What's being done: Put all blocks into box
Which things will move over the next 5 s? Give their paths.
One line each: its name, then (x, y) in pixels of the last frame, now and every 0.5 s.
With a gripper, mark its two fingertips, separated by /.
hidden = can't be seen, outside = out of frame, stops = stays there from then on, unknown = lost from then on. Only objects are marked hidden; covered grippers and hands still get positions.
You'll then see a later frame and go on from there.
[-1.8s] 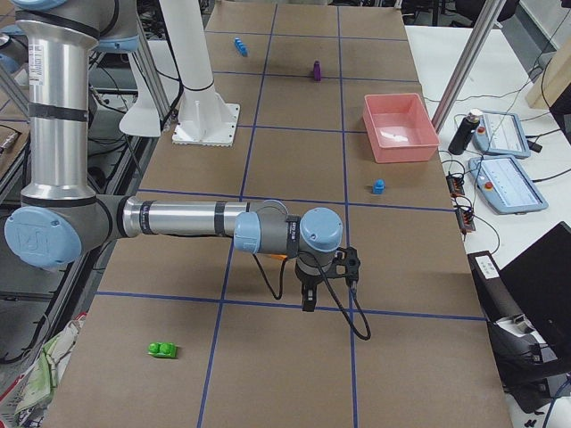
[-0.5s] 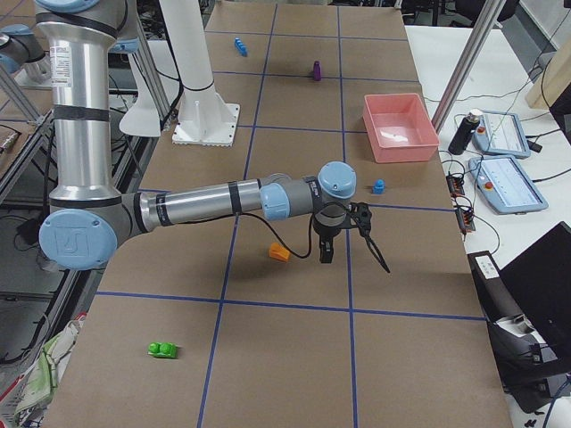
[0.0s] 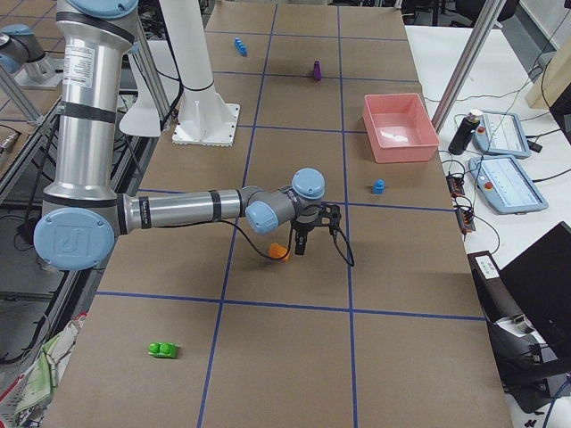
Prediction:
orange block: (279, 252) (282, 252) (284, 251) (287, 250) (309, 221) (332, 191) (346, 166) (359, 142) (373, 121) (390, 103) (395, 105)
robot's left gripper: outside/(332, 4) (337, 1)/(334, 7) (338, 3)/(335, 9) (337, 5)/(334, 12) (331, 29)/(329, 35) (326, 48)/(319, 54) (321, 61)/(309, 66) (324, 66)/(311, 71) (326, 68)/(313, 73) stops
robot's right gripper: (301, 228)/(299, 252) (283, 235)/(281, 258) (278, 244)/(275, 262) (286, 245)/(285, 253) (302, 223)/(300, 232) (329, 186)/(327, 196) (349, 155)/(348, 164) (358, 135)/(356, 144) (373, 116)/(370, 124) (389, 100)/(387, 107) (400, 96)/(398, 103)

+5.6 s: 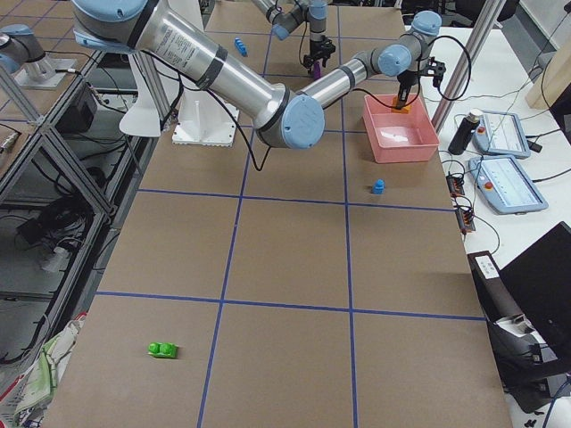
orange block: (401, 106) (397, 115) (390, 134) (386, 144) (386, 144) (386, 144) hidden hidden hidden hidden hidden
purple block: (317, 70) (317, 70) (318, 71) (319, 66) (318, 57) (342, 57) (370, 63) (398, 73) (400, 81) (400, 87) (399, 88)
robot's left gripper: (324, 72)/(310, 77) (323, 72)/(311, 77) (322, 72)/(313, 77) (316, 69)/(311, 71) (318, 59)/(313, 61) (340, 59)/(337, 62) (373, 70)/(372, 74) (396, 78)/(396, 82) (400, 87)/(400, 91) (398, 90)/(398, 95) (397, 92)/(397, 96)
robot's right gripper: (399, 103)/(398, 110) (396, 113)/(395, 119) (395, 109)/(392, 122) (402, 96)/(399, 113) (407, 92)/(403, 109) (402, 122)/(403, 141) (390, 146)/(392, 164) (380, 159)/(382, 176) (380, 171)/(383, 187) (386, 178)/(389, 194) (384, 177)/(387, 193)

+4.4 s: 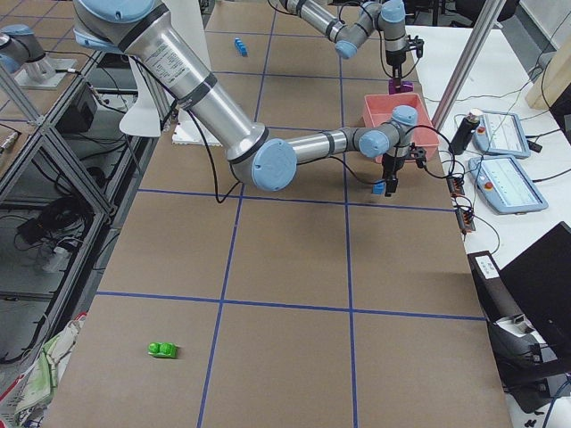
purple block: (401, 86) (399, 88) (395, 98) (390, 112) stops
small blue block: (378, 186) (378, 186) (379, 185) (380, 183) (384, 162) (389, 134) (398, 126) (410, 134) (421, 144) stops
robot's left gripper: (398, 90)/(398, 95) (398, 91)/(397, 95) (396, 93)/(396, 97) (397, 87)/(397, 99) (392, 82)/(392, 95) (378, 63)/(374, 76) (351, 42)/(344, 54) (328, 31)/(320, 42) (312, 26)/(301, 35) (293, 30)/(283, 38) (272, 36)/(261, 42)
robot's right gripper: (385, 180)/(388, 196) (386, 175)/(389, 192) (380, 180)/(382, 195) (381, 183)/(382, 191) (385, 156)/(385, 162) (391, 129)/(391, 136) (402, 122)/(404, 129) (400, 120)/(401, 127) (397, 109)/(398, 128) (384, 108)/(383, 128) (361, 133)/(359, 155)

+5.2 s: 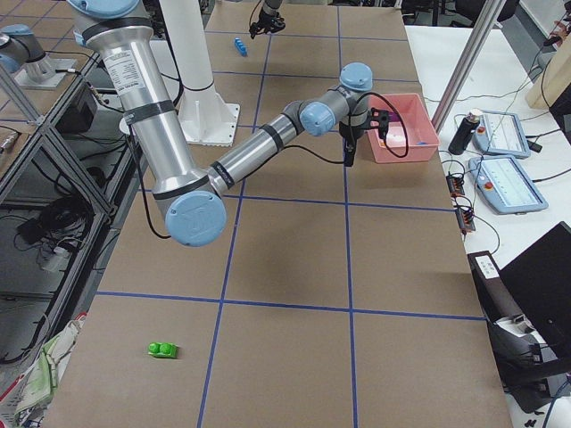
long blue block: (240, 46) (240, 46) (240, 46) (240, 46) (240, 46) (240, 47) (239, 47) (238, 48) (237, 43) (247, 46) (259, 51)
robot's left gripper: (266, 38)/(254, 43) (254, 40)/(241, 43) (248, 42)/(235, 46) (248, 44)/(235, 49) (249, 47)/(236, 52) (249, 48)/(236, 53) (247, 50)/(236, 55) (243, 52)/(238, 54) (242, 47)/(237, 50) (240, 46)/(236, 48) (255, 58)/(252, 61)
robot's right gripper: (351, 144)/(349, 166) (325, 177)/(321, 199) (302, 205)/(299, 227) (293, 215)/(290, 238) (285, 222)/(282, 245) (282, 225)/(279, 248) (282, 225)/(279, 248) (282, 225)/(279, 248) (283, 225)/(280, 248) (282, 228)/(280, 252) (259, 261)/(261, 287)

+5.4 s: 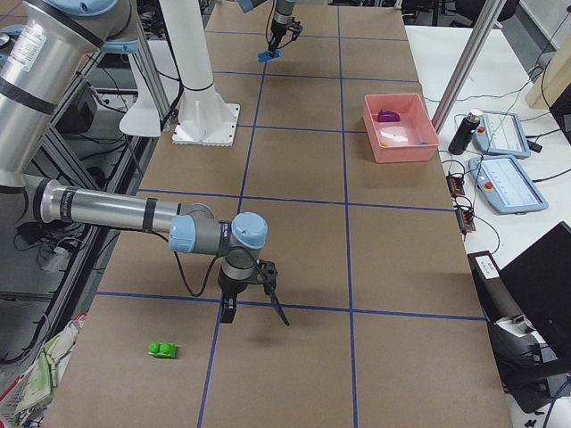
long blue block: (269, 55) (287, 54) (305, 52) (322, 51) (325, 48) (330, 46) (336, 44) (347, 52) (358, 61) (371, 71) (390, 86)
green block: (162, 350) (162, 350) (162, 350) (162, 350) (162, 350) (161, 352) (160, 354) (179, 362) (197, 369) (227, 368) (281, 347)
robot's left gripper: (274, 57)/(272, 60) (299, 53)/(297, 56) (320, 53)/(319, 56) (327, 50)/(326, 54) (330, 48)/(328, 52) (336, 44)/(335, 48) (340, 44)/(338, 47) (340, 44)/(338, 47) (350, 51)/(350, 54) (377, 72)/(379, 75) (392, 83)/(395, 86)
robot's right gripper: (226, 293)/(225, 321) (200, 316)/(196, 346) (184, 330)/(177, 360) (179, 329)/(171, 360) (176, 332)/(166, 363) (171, 342)/(162, 368) (167, 349)/(163, 361) (167, 353)/(163, 365) (188, 368)/(184, 382) (233, 364)/(230, 379) (287, 341)/(287, 355)

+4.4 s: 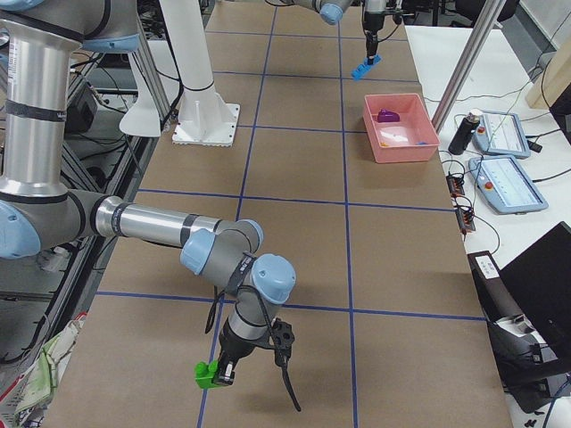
long blue block: (366, 67) (384, 81) (389, 98) (385, 115) (382, 132) stops
green block: (211, 374) (265, 353) (310, 303) (351, 237) (391, 171) (405, 123) (406, 121) (404, 128) (403, 133) hidden hidden
robot's left gripper: (369, 65)/(370, 68) (390, 81)/(392, 83) (393, 89)/(396, 91) (393, 82)/(402, 87) (394, 52)/(403, 56) (383, 22)/(387, 29) (365, 14)/(364, 24) (361, 12)/(360, 23) (362, 8)/(361, 20) (359, 9)/(358, 21) (353, 13)/(351, 24)
robot's right gripper: (219, 368)/(217, 382) (271, 351)/(271, 365) (320, 315)/(322, 328) (369, 260)/(374, 271) (396, 170)/(400, 178) (408, 113)/(411, 120) (407, 105)/(409, 111) (399, 104)/(400, 111) (399, 96)/(403, 112) (398, 136)/(407, 155) (391, 209)/(403, 233)

